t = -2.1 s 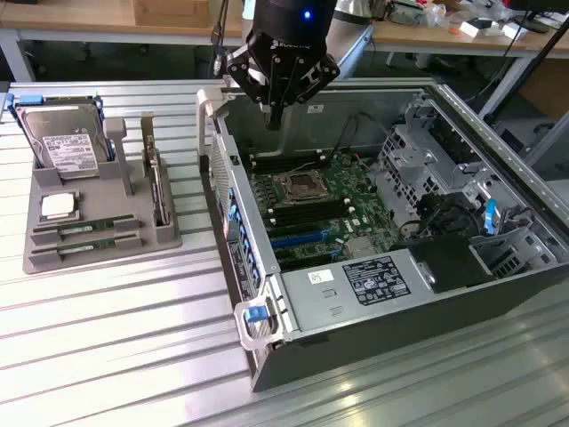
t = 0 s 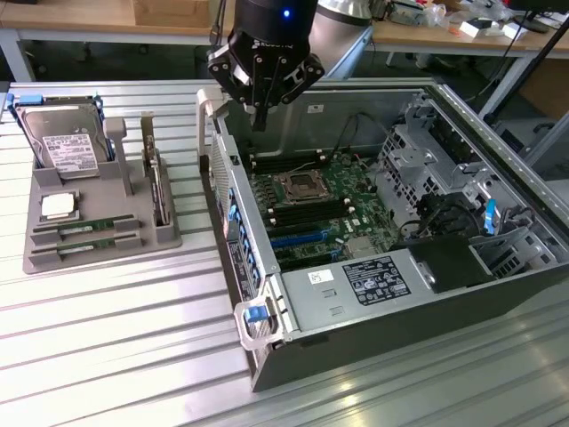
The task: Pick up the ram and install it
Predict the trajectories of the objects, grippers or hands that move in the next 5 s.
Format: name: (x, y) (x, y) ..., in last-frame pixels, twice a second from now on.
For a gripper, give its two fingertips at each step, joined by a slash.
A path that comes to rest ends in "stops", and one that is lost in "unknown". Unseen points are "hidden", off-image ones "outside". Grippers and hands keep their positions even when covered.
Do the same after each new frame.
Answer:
gripper: (260, 128)/(260, 128) (258, 128)/(258, 128) (257, 128)/(257, 128) (255, 128)/(255, 128) (253, 129)/(253, 129) (251, 129)/(251, 129) (249, 129)/(249, 129) (248, 129)/(248, 129) (246, 129)/(246, 129) (244, 129)/(244, 129) (241, 129)/(240, 129)

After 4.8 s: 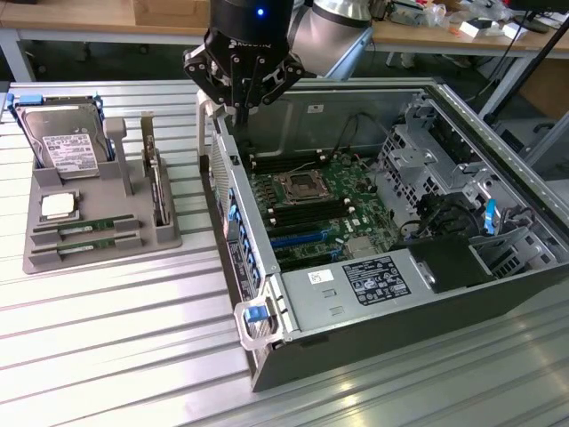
gripper: (242, 129)/(242, 129) (238, 129)/(238, 129) (234, 130)/(234, 130) (232, 130)/(232, 130) (229, 130)/(228, 130) (226, 130)/(226, 130) (222, 131)/(222, 131) (217, 131)/(217, 131) (215, 131)/(215, 131) stops

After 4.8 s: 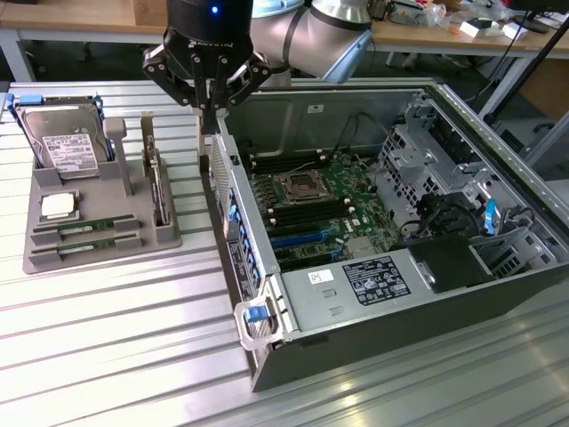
gripper: (212, 131)/(211, 131) (210, 131)/(210, 131) (208, 131)/(208, 131) (206, 132)/(206, 132) (204, 132)/(204, 132) (202, 132)/(202, 132) (200, 132)/(200, 132) (198, 132)/(198, 132) stops

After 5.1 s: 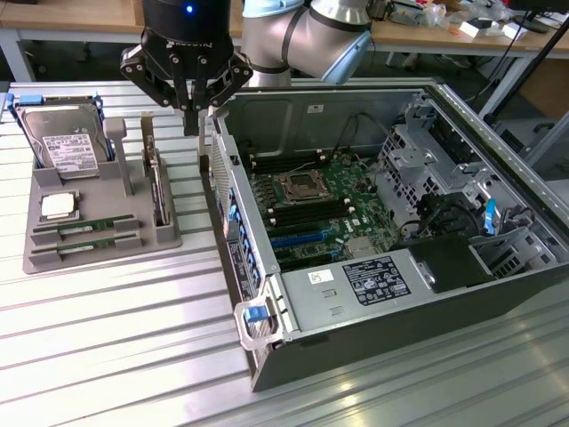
gripper: (195, 132)/(195, 132) (194, 133)/(194, 133) (193, 133)/(193, 133) (191, 133)/(191, 133) (185, 134)/(185, 134) (183, 134)/(183, 134) (181, 134)/(181, 134) (179, 134)/(179, 134) (177, 134)/(176, 134) stops

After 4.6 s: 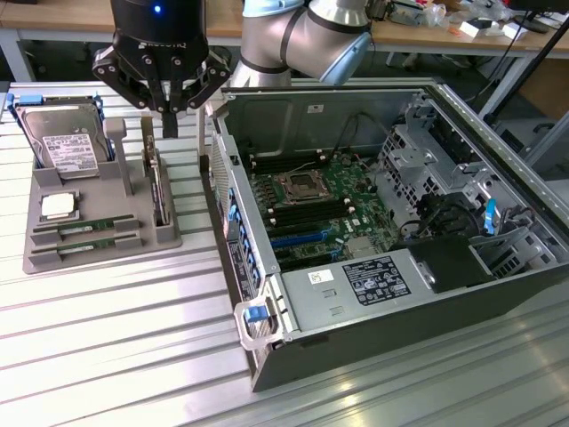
gripper: (175, 135)/(174, 135) (173, 135)/(173, 135) (172, 135)/(171, 135) (171, 135)/(171, 135) (170, 135)/(170, 135) (168, 135)/(168, 135) (167, 135)/(166, 135) (165, 135)/(165, 135) (164, 136)/(163, 136) stops

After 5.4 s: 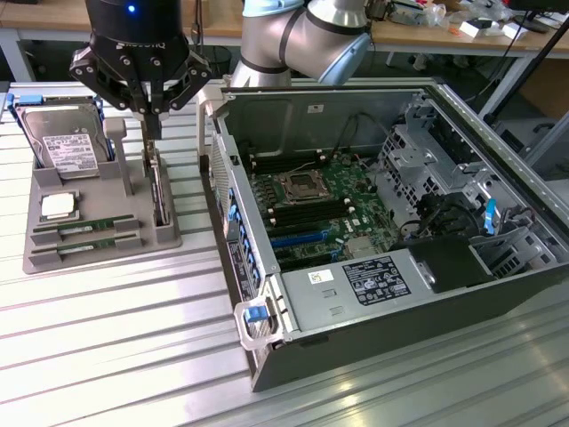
gripper: (157, 136)/(157, 136) (152, 137)/(152, 137) (146, 137)/(146, 137) (137, 138)/(136, 138) (126, 139)/(126, 139) (120, 139)/(120, 139) (113, 140)/(113, 140) (109, 140)/(109, 140) (103, 141)/(103, 141) (98, 141)/(98, 141) (98, 141)/(97, 141)

